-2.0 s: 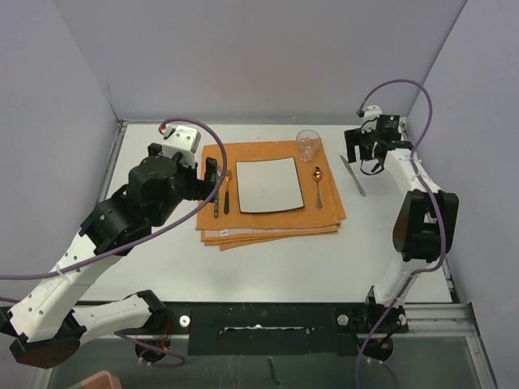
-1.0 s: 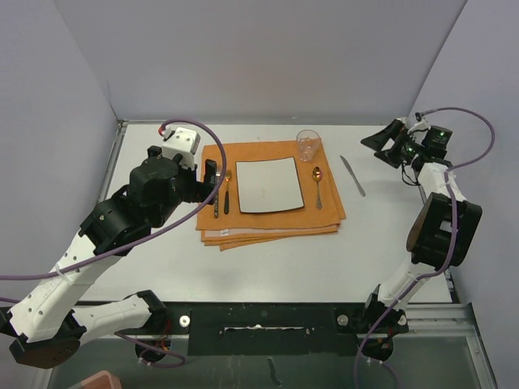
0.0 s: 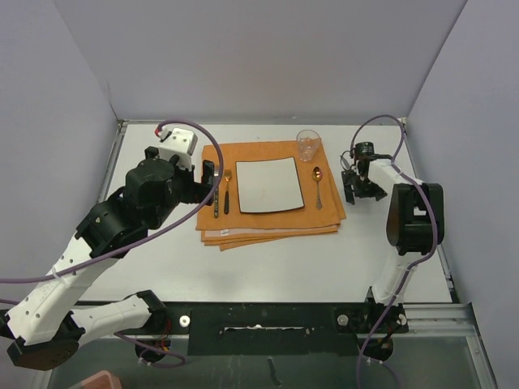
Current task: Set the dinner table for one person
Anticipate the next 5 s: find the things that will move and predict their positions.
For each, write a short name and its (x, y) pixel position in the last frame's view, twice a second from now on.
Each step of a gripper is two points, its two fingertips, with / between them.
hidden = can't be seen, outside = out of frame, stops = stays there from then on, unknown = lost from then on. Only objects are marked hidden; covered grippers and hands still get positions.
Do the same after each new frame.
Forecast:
silver table knife: (353, 176) (353, 176) (353, 176) (353, 176) (354, 175) (357, 178) (353, 173) (343, 159) (321, 169) (309, 182) (309, 183)
robot's left gripper: (180, 169)/(215, 178) (181, 169)/(216, 178) (178, 166)/(213, 176) (174, 166)/(210, 175) (171, 165)/(208, 174) (169, 164)/(205, 173) (172, 165)/(208, 174) (177, 165)/(212, 175) (186, 166)/(220, 177) stops
robot's right gripper: (354, 203)/(377, 199) (348, 185)/(365, 182) (348, 179)/(360, 178) (353, 178)/(365, 178) (354, 178)/(357, 178) (356, 179)/(358, 179) (362, 172)/(365, 172) (346, 159)/(348, 159) (318, 172)/(320, 172) (310, 179)/(312, 179) (310, 183)/(311, 182)

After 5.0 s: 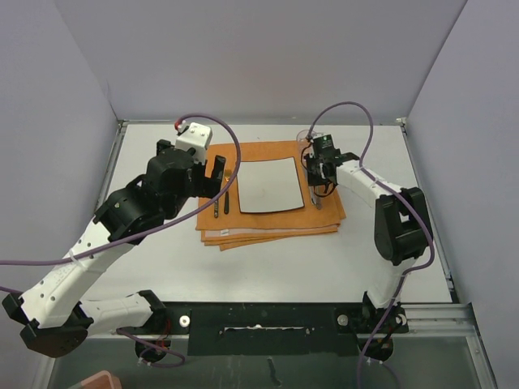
robot's left gripper: (183, 164)/(218, 174) (202, 152)/(237, 164) (205, 162)/(238, 167) (203, 165)/(236, 169) (196, 166)/(230, 169) (188, 167)/(223, 170) stops
robot's right gripper: (309, 182)/(311, 182) (315, 141)/(334, 137) (322, 181)/(342, 179) (318, 199)/(333, 198) (301, 199)/(310, 197) (302, 192)/(310, 190) (309, 191)/(318, 190) (310, 192)/(316, 191) (310, 195)/(313, 194) (305, 200)/(309, 199) (306, 189)/(318, 187)

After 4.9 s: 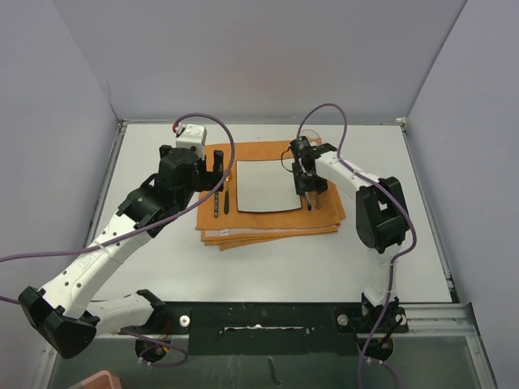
clear drinking glass: (307, 145) (307, 145) (307, 145) (307, 145) (309, 147) (311, 150) (314, 152) stops
copper spoon: (318, 186) (318, 186) (318, 186) (318, 186) (318, 189) (318, 192) stops
robot's left gripper: (186, 166)/(220, 170) (187, 169)/(221, 172) (186, 171)/(220, 175) (185, 171)/(219, 174) (185, 171)/(219, 174) (182, 170)/(216, 173) (181, 168)/(216, 172) (198, 173)/(202, 173) (194, 185)/(195, 184) (201, 192)/(203, 191) (199, 194)/(201, 193)
robot's right gripper: (305, 195)/(317, 193) (327, 194)/(338, 195) (323, 209)/(333, 210) (326, 203)/(336, 203) (329, 208)/(337, 209) (330, 210)/(331, 210) (326, 217)/(334, 217) (329, 167)/(346, 169) (333, 196)/(335, 197) (322, 218)/(323, 218) (320, 220)/(322, 220)

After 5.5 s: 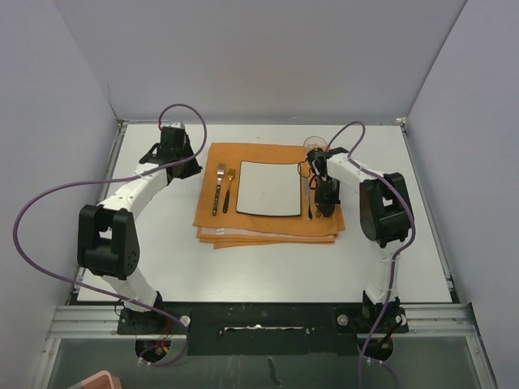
robot's left gripper: (198, 171)/(199, 170) (193, 172)/(203, 168) (200, 178)/(216, 174) (199, 176)/(215, 172) (198, 178)/(214, 175) (198, 178)/(214, 175) (198, 177)/(220, 176) (175, 149)/(208, 157) (161, 170)/(195, 178) (151, 172)/(187, 180) (136, 168)/(175, 176)
robot's right gripper: (327, 215)/(328, 216) (329, 211)/(331, 211) (321, 195)/(326, 195) (317, 199)/(321, 199) (317, 199)/(319, 199) (317, 200)/(319, 200) (313, 189)/(325, 188) (332, 149)/(363, 141) (328, 176)/(360, 166) (337, 181)/(370, 173) (347, 159)/(385, 151)

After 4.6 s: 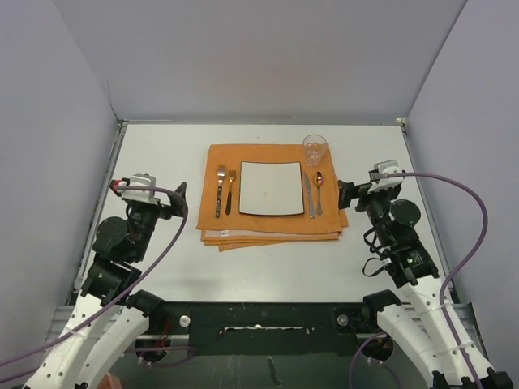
robot's left gripper: (149, 174)/(185, 181) (129, 159)/(171, 168) (117, 123)/(164, 133) (145, 162)/(183, 169) (157, 197)/(189, 201) (156, 188)/(188, 193) (149, 212)/(178, 211) (153, 210)/(180, 210) (161, 202)/(187, 207) stops
robot's right gripper: (339, 180)/(373, 172) (349, 148)/(388, 140) (356, 113)/(399, 103) (339, 168)/(374, 160) (335, 200)/(366, 197) (330, 192)/(360, 188) (343, 201)/(371, 198) (338, 209)/(364, 203) (334, 203)/(358, 196) stops

